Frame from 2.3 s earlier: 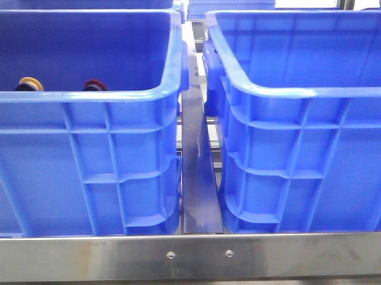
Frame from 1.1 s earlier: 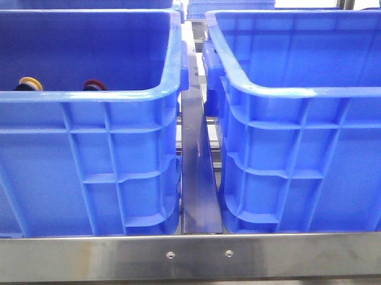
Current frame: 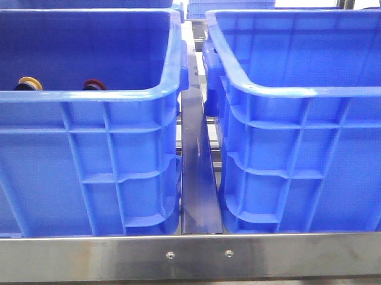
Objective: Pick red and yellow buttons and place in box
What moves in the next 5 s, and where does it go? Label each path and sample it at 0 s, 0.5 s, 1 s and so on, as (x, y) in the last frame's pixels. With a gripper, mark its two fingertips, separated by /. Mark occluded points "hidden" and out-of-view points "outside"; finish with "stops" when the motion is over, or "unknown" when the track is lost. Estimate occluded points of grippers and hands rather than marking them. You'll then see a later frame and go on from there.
yellow push button: (26, 91) (26, 91) (26, 91) (27, 91) (17, 78) (37, 35) (131, 12) (169, 12) (173, 12) stops
robot's left gripper: outside outside/(4, 79) outside/(27, 109) (2, 104)/(23, 106) outside/(19, 99) (2, 36)/(24, 36) (121, 6)/(144, 1) (157, 4)/outside stops

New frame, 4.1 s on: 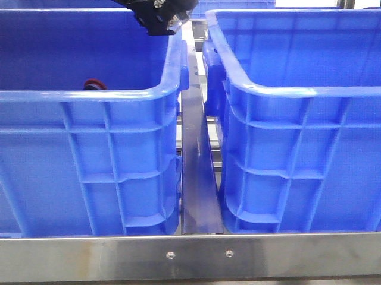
yellow push button: (173, 12) (173, 12) (173, 12) (173, 12) (173, 12) (173, 12) (225, 28) (291, 49) (325, 67) (312, 82) (309, 85)
robot's left gripper: (157, 4)/outside (157, 4)/outside (157, 4)/outside (157, 4)/outside (157, 4)/outside (155, 4)/outside (148, 7)/outside (149, 8)/outside (149, 8)/outside (149, 8)/outside (150, 5)/outside
robot's right gripper: outside outside outside outside outside outside outside outside (320, 44)/(341, 48) (310, 64)/(329, 67) (309, 63)/(329, 67)

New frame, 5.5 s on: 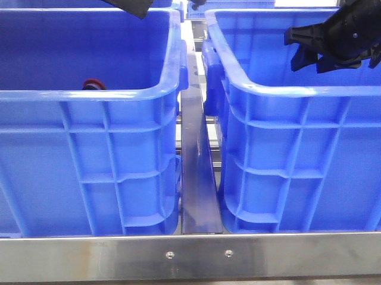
red push button: (92, 91) (92, 91) (92, 91) (92, 91) hidden hidden (90, 69) hidden hidden (195, 0) (201, 1)
robot's left gripper: (150, 4)/outside outside (20, 27)/(60, 16) (56, 84)/(90, 82) (64, 112)/(96, 112) (69, 107)/(94, 107) (72, 91)/(90, 91) outside outside outside outside
robot's right gripper: (308, 63)/(331, 67) (331, 17)/(356, 22) outside outside outside outside outside outside outside outside outside

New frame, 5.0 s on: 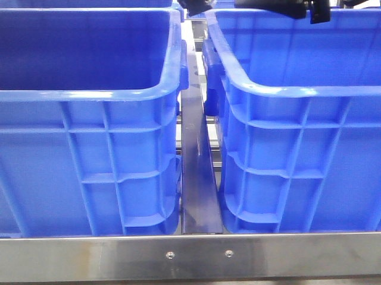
red push button: (201, 1) (202, 3) (313, 11) (352, 45) (373, 85) (373, 86) stops
robot's left gripper: outside outside (181, 5)/outside (181, 6)/outside (182, 5)/outside (184, 4)/outside (184, 4)/outside outside outside outside outside
robot's right gripper: outside outside outside outside (380, 67)/outside (374, 71)/outside (371, 61)/outside (380, 46)/outside outside outside outside

